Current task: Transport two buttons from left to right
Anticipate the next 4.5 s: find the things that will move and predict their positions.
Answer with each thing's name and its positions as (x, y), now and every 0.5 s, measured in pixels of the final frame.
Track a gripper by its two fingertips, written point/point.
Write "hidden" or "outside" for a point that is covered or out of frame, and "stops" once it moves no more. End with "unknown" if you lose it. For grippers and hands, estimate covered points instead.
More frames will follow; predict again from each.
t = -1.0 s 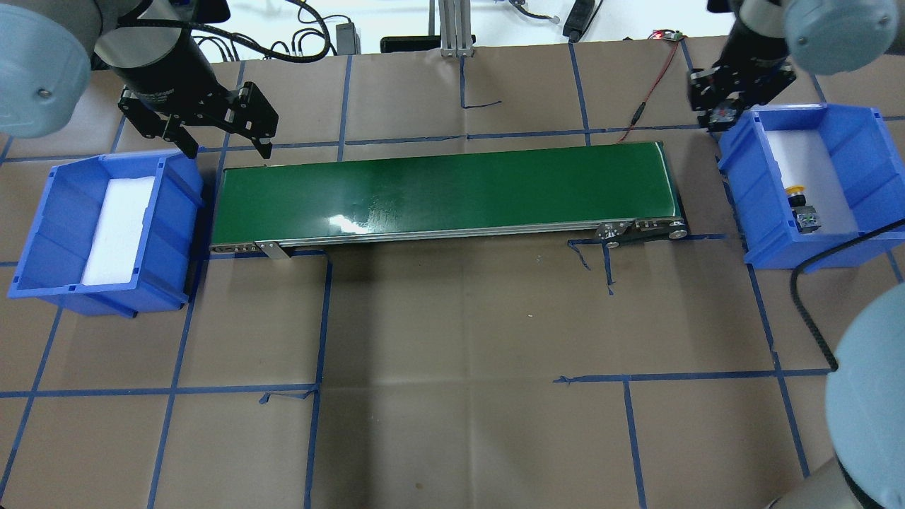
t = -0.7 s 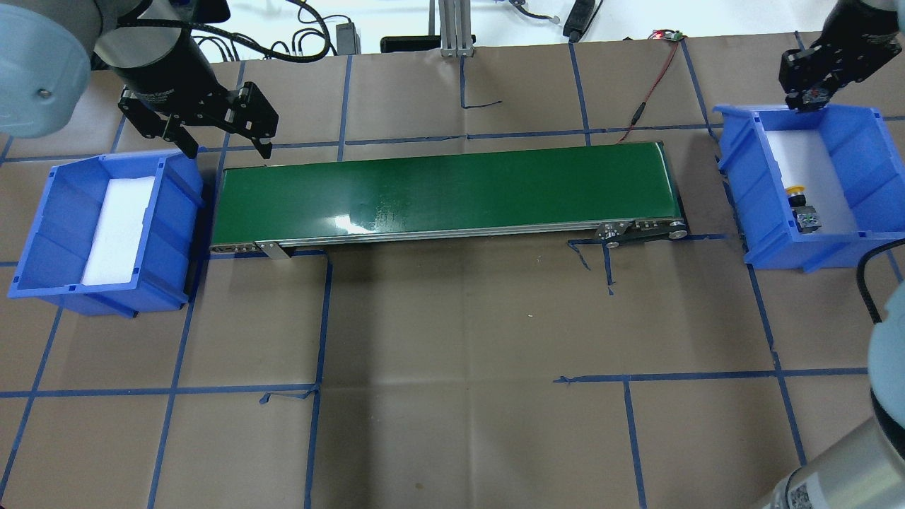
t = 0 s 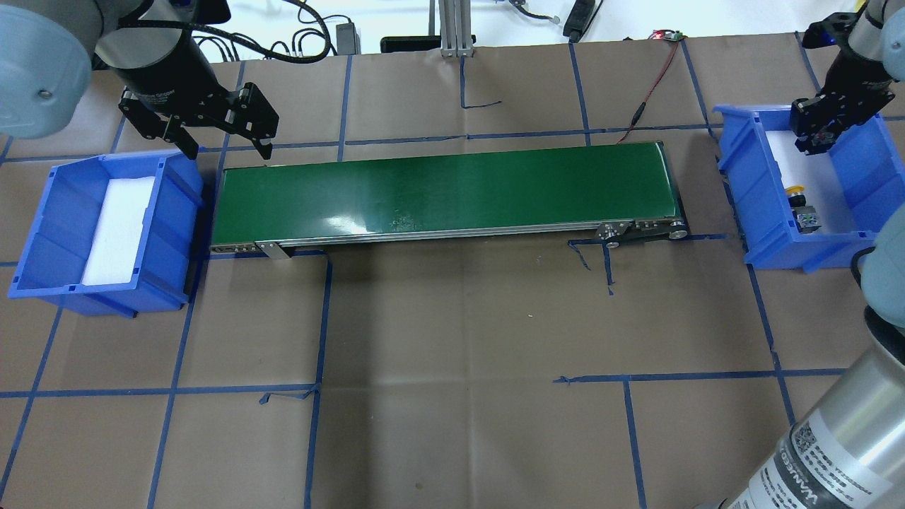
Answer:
red-capped push button: (813, 137) (796, 153) (788, 154) stops
robot's right gripper: (803, 146)/(826, 142) (789, 163)/(811, 159) (783, 164)/(804, 161) (774, 163)/(807, 159) (779, 144)/(827, 137) (818, 104)/(881, 95) (745, 103)/(822, 97) (648, 138)/(726, 138) (620, 170)/(696, 174) (609, 151)/(684, 158)

